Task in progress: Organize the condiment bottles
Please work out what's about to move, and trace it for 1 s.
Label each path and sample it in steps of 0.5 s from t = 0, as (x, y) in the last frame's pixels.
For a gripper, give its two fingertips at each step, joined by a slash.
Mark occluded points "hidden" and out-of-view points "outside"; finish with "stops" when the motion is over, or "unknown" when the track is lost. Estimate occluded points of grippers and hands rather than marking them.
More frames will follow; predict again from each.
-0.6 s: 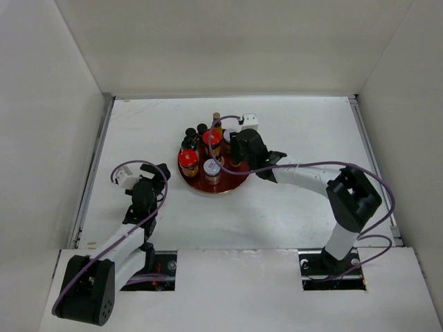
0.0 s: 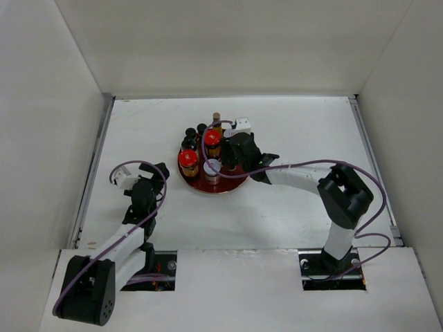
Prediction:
robot's right gripper: (223, 153)/(240, 150) (237, 146)/(260, 144) (258, 158)/(280, 160)

